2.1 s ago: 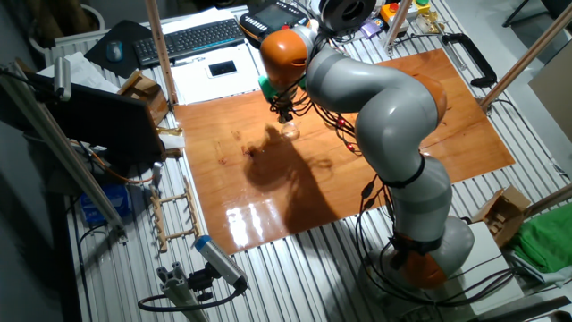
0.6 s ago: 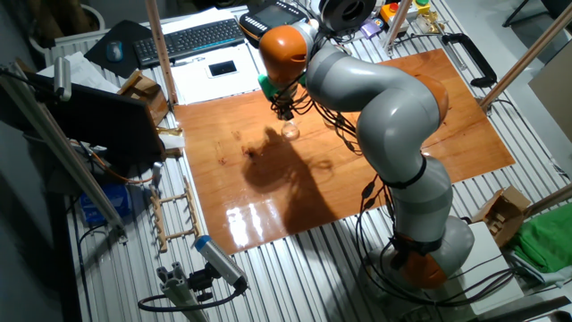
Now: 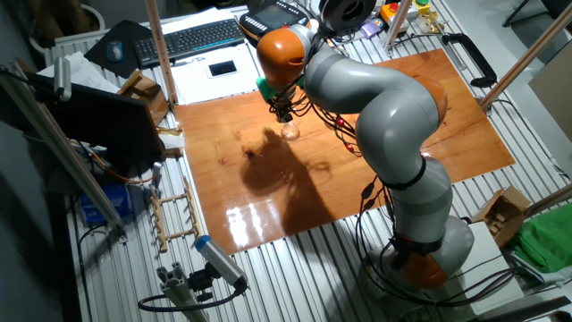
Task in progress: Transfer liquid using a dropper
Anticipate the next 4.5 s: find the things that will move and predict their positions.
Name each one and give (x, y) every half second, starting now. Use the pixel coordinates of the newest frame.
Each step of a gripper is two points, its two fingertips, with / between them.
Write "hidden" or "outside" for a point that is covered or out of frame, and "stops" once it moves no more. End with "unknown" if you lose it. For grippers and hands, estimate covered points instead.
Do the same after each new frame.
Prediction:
gripper: (279, 115)/(280, 118) (280, 117)/(280, 117) (280, 117)/(280, 117) (279, 115)/(282, 120) (278, 113)/(283, 122) (284, 112)/(289, 120) (293, 117)/(294, 118) (305, 117)/(305, 117) (313, 118)/(313, 118) (315, 119)/(315, 119)

